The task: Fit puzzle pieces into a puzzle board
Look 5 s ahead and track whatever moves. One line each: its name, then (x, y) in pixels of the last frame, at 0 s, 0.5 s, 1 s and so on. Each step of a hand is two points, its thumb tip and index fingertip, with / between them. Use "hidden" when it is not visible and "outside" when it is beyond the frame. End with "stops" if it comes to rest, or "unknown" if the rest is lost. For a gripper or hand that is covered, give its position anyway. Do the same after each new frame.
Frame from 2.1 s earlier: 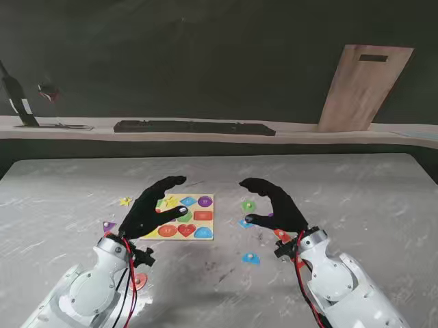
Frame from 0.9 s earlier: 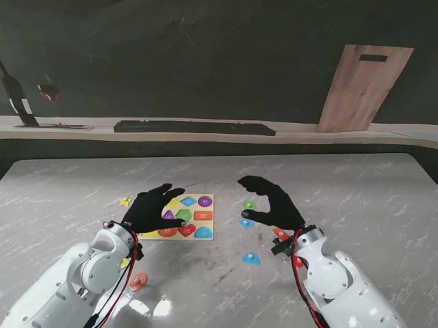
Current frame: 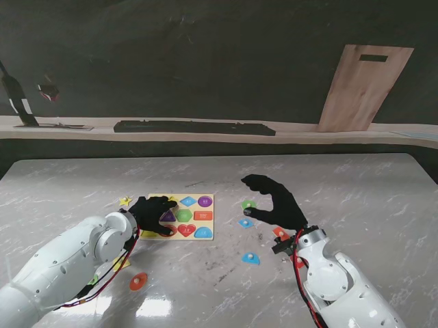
wooden shape puzzle board: (179, 217) (179, 217) (184, 222) (195, 232) (200, 237) (203, 243) (206, 248) (209, 251) stops
left hand: (172, 233)/(177, 204) (173, 233)/(177, 203) (180, 236)/(184, 209) (193, 243)/(196, 220) (199, 245)/(200, 226) (202, 247)/(202, 231) (204, 251)/(203, 235) (204, 252)/(202, 235) (203, 246)/(201, 228) (202, 239)/(200, 221) (200, 233)/(197, 213)
right hand: (244, 211)/(242, 180) (245, 209)/(241, 180) (243, 212)/(239, 186) (238, 219)/(237, 196) (237, 244)/(232, 219) (233, 253)/(229, 227) (233, 259)/(229, 233) (233, 261)/(229, 235) (234, 257)/(230, 230) (234, 253)/(231, 225) (238, 245)/(235, 218)

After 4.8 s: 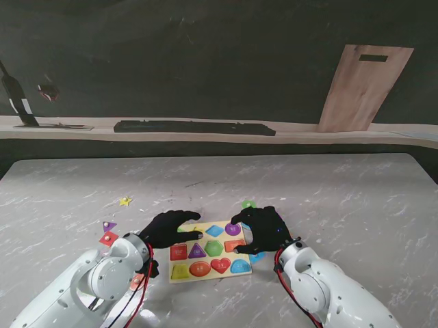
blue diamond piece: (249, 224) (249, 224) (249, 224) (249, 224) (249, 224) (250, 223) (251, 223) (237, 225) (219, 229) (215, 230) (213, 231)
left hand: (202, 235)/(200, 217) (195, 230)/(193, 207) (192, 228)/(189, 202) stops
right hand: (235, 250)/(232, 221) (243, 237)/(241, 213) (251, 229)/(247, 212) (254, 228)/(248, 216) (252, 227)/(248, 216) (251, 225)/(249, 218) (251, 223)/(249, 219) (239, 225)/(237, 220) (221, 231)/(219, 225) (215, 230)/(213, 224) (213, 230)/(210, 225)

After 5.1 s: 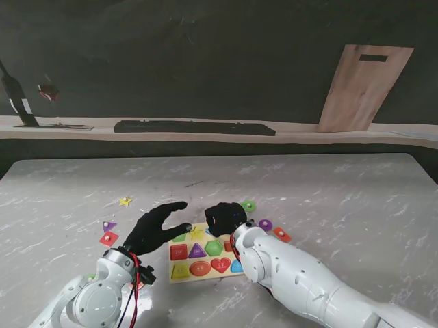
blue semicircle piece: hidden hidden hidden hidden (258, 256) (258, 256) (258, 256) (258, 256) (258, 256) (255, 259) (251, 262)
right hand: (212, 230)/(210, 225) (214, 231)/(211, 225) (213, 232)/(211, 224) (210, 233)/(209, 219) (225, 225)/(224, 211) (257, 249)/(251, 234) (264, 254)/(256, 243) (261, 255)/(254, 246) (259, 257)/(253, 249) (256, 259)/(253, 252) (252, 262)/(250, 256)

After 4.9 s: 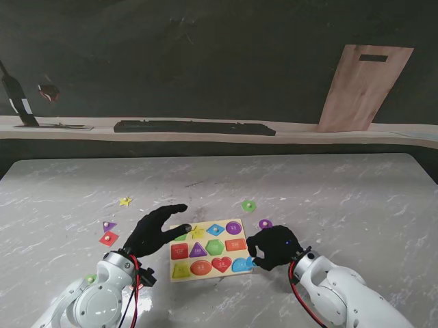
blue semicircle piece: (253, 262) (241, 265) stops
right hand: (255, 261)/(253, 255) (241, 264)/(239, 258) (240, 263)/(238, 257) (241, 263)/(239, 257) (241, 266)/(240, 260) (241, 266)/(239, 259) (247, 268)/(240, 251) (268, 252)/(262, 236) (292, 252)/(292, 240) (299, 260)/(301, 250) (299, 262)/(302, 254)

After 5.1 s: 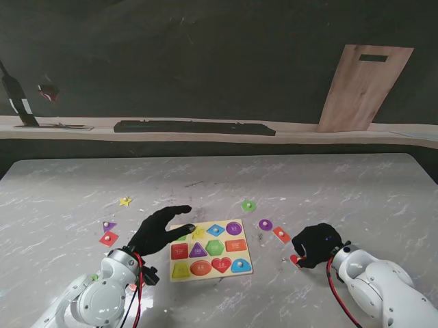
red heart piece: (299, 261) (298, 259) (296, 256) (264, 253) (224, 255) (219, 260) (220, 262) stops
right hand: (298, 262)/(301, 255) (297, 260)/(298, 254) (295, 258)/(296, 251) (262, 254)/(264, 248) (223, 256)/(224, 250) (218, 260)/(218, 254) (220, 261)/(219, 255) (221, 263)/(220, 256) (220, 265)/(219, 258) (220, 265)/(219, 259) (224, 266)/(219, 255)

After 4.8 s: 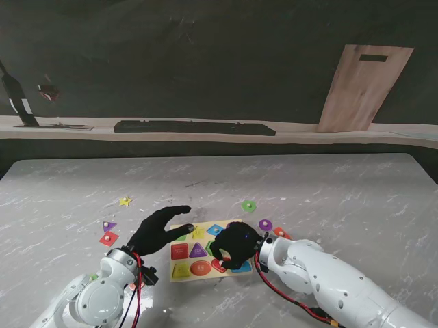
orange rectangle piece: (282, 235) (282, 235) hidden (282, 235) (282, 235) (282, 235) (282, 235) (282, 235) (272, 235) (251, 237) (237, 242)
right hand: (222, 265)/(219, 258) (227, 266)/(219, 250) (229, 245)/(227, 228) (258, 225)/(263, 218) (274, 226)/(279, 219) (276, 231)/(280, 223) (278, 235)/(281, 227) (279, 236)/(281, 229) (272, 237)/(272, 230) (251, 239)/(251, 232) (238, 243)/(237, 236)

